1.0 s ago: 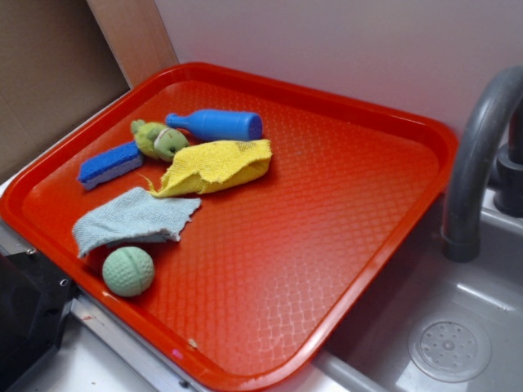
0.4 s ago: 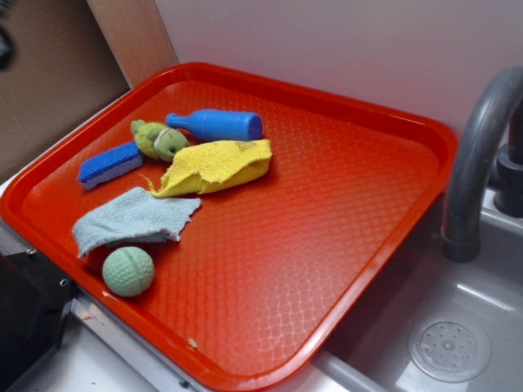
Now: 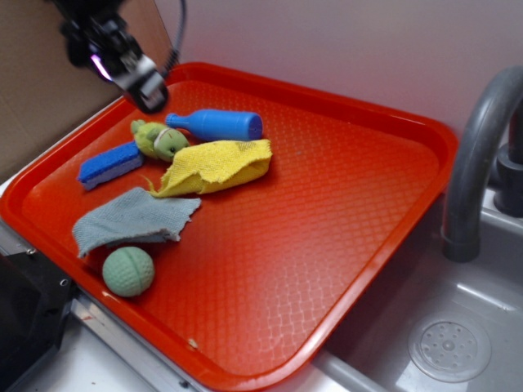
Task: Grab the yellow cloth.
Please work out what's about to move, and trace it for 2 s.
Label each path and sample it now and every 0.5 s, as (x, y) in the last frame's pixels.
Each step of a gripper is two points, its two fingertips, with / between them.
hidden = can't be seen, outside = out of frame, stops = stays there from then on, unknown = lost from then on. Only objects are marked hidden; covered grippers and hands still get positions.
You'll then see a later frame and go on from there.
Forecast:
yellow cloth: (215, 167) (214, 165) (212, 163) (202, 153) (185, 142)
blue plastic bottle: (219, 125) (219, 125) (219, 125) (226, 116) (243, 94)
robot's right gripper: (124, 73)/(158, 95) (194, 162)/(222, 192) (196, 157)/(210, 177) (197, 153)/(204, 163) (169, 132)/(175, 141)

